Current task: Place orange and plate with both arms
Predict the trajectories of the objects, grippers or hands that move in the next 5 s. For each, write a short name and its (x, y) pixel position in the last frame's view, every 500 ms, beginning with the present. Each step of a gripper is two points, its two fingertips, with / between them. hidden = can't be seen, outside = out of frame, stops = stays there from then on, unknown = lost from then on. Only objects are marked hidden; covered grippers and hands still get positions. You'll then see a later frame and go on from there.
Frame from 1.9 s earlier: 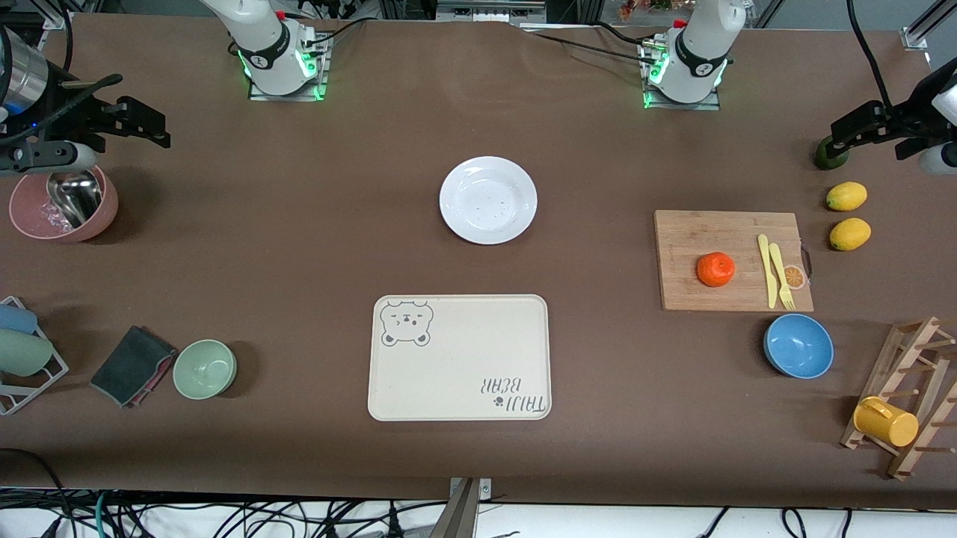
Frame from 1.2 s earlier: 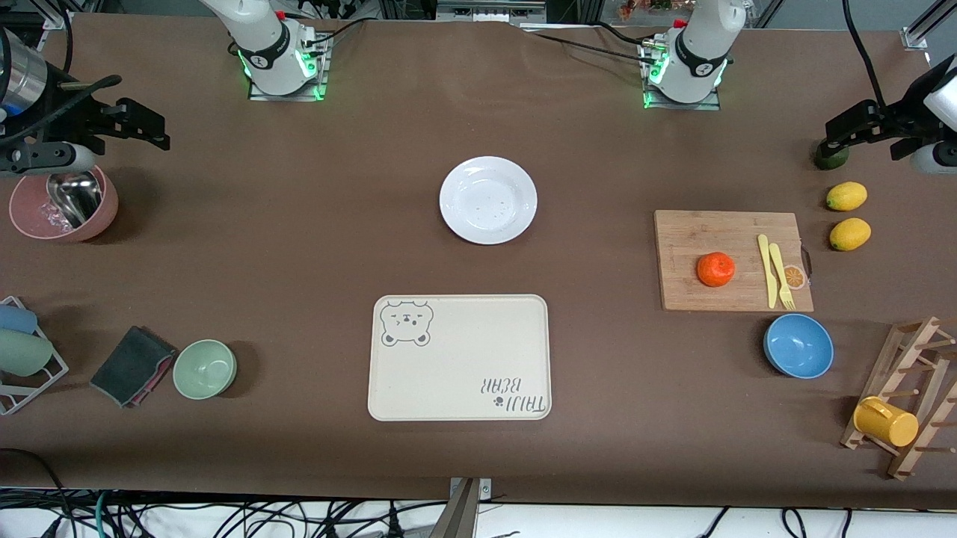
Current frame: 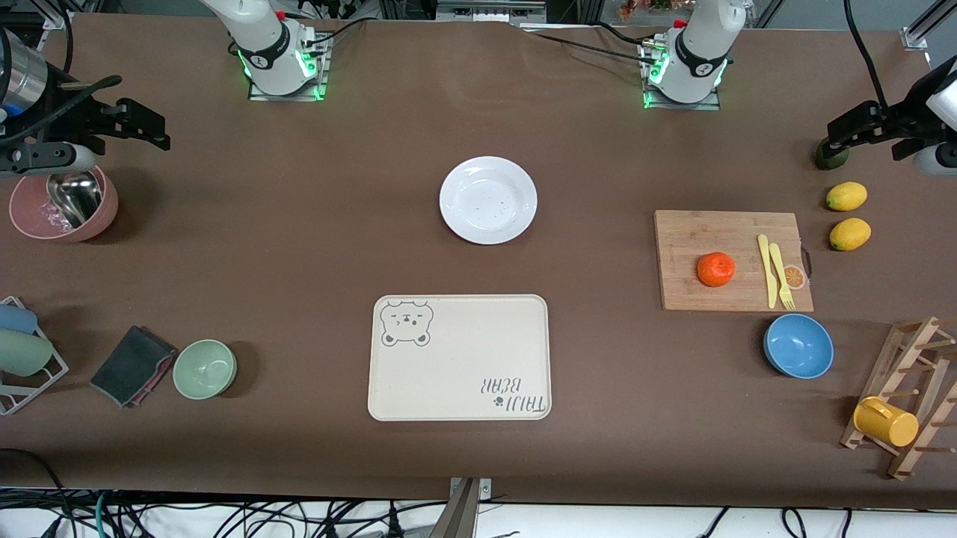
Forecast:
robot's left gripper: (827, 152)/(891, 153) (827, 152)/(891, 154) (826, 152)/(891, 154) (827, 152)/(891, 154) (827, 152)/(891, 154) (827, 152)/(891, 154) (832, 156)/(896, 157) (824, 173)/(884, 172) (779, 223)/(830, 222) (737, 249)/(781, 248) (705, 265)/(745, 263)
robot's right gripper: (106, 149)/(165, 144) (106, 149)/(165, 144) (106, 148)/(165, 144) (107, 151)/(166, 146) (109, 165)/(167, 161) (110, 171)/(168, 166) stops

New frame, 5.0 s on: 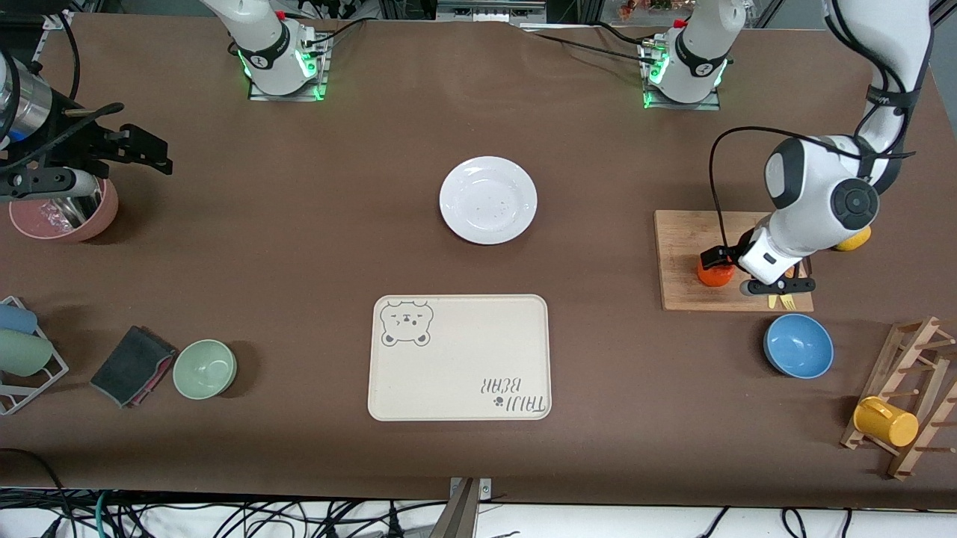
orange: (716, 269) (716, 269) (718, 270) (674, 260) (610, 245) (547, 230) (524, 213) (502, 196) (490, 187) stops
robot's left gripper: (705, 265)/(744, 264) (699, 273)/(737, 271) (702, 274)/(729, 273) (683, 271)/(713, 273) (592, 248)/(620, 252) (532, 229)/(560, 230) (485, 207)/(512, 205) (480, 195)/(506, 193) (476, 185)/(502, 182) (478, 193)/(508, 188) (492, 212)/(528, 203)

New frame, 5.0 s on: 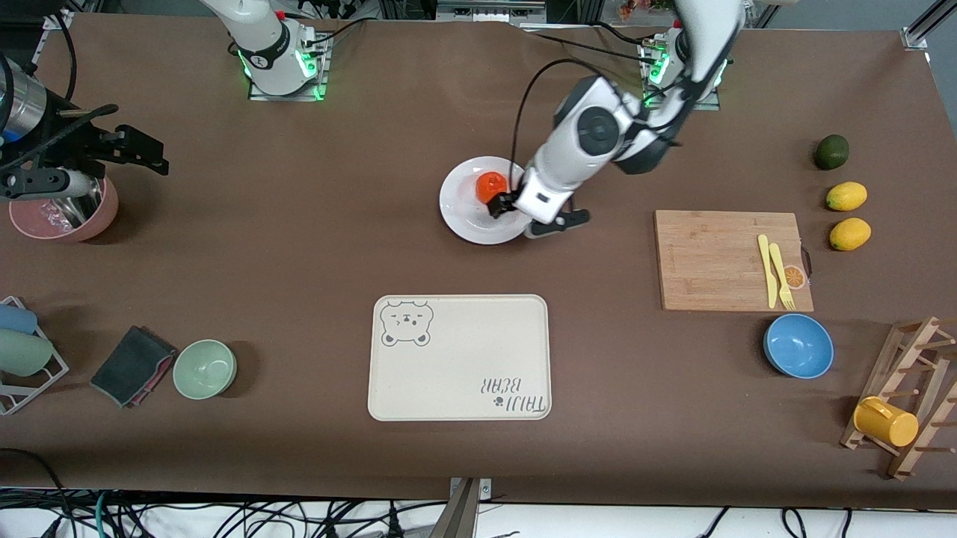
orange: (492, 187) (492, 187) (492, 187) (492, 187) (492, 187) (492, 187) (492, 187) (492, 187) (492, 187) (495, 188) (488, 226)
white plate: (487, 199) (487, 199) (487, 199) (487, 199) (487, 199) (487, 199) (487, 199) (487, 199) (488, 199) (492, 200) (483, 239)
robot's left gripper: (495, 213)/(532, 204) (603, 225)/(643, 217) (727, 193)/(774, 179) (834, 160)/(885, 147) (819, 172)/(873, 159) (815, 182)/(869, 170) (814, 182)/(868, 170) (809, 181)/(864, 169) (802, 180)/(858, 169) stops
robot's right gripper: (105, 172)/(163, 169) (130, 176)/(187, 171) (249, 191)/(300, 184) (354, 206)/(393, 203) (417, 205)/(449, 203) (434, 212)/(457, 204) (431, 221)/(449, 207) (437, 219)/(449, 206) (450, 216)/(458, 207) (461, 215)/(462, 213) (458, 227)/(459, 226)

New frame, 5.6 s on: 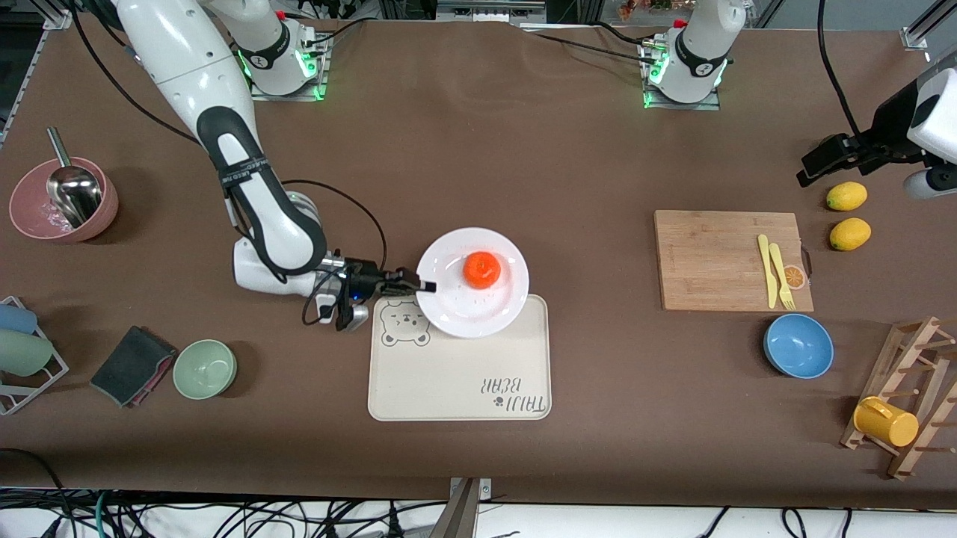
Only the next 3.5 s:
orange: (481, 269) (476, 312) (478, 322) stops
white plate: (473, 282) (467, 323) (469, 332) stops
robot's right gripper: (434, 289)/(435, 288) (430, 328)/(431, 327) (432, 337)/(437, 335) (404, 344)/(430, 334) (350, 352)/(387, 335) (204, 316)/(253, 300) (101, 254)/(160, 239) (124, 216)/(182, 206)

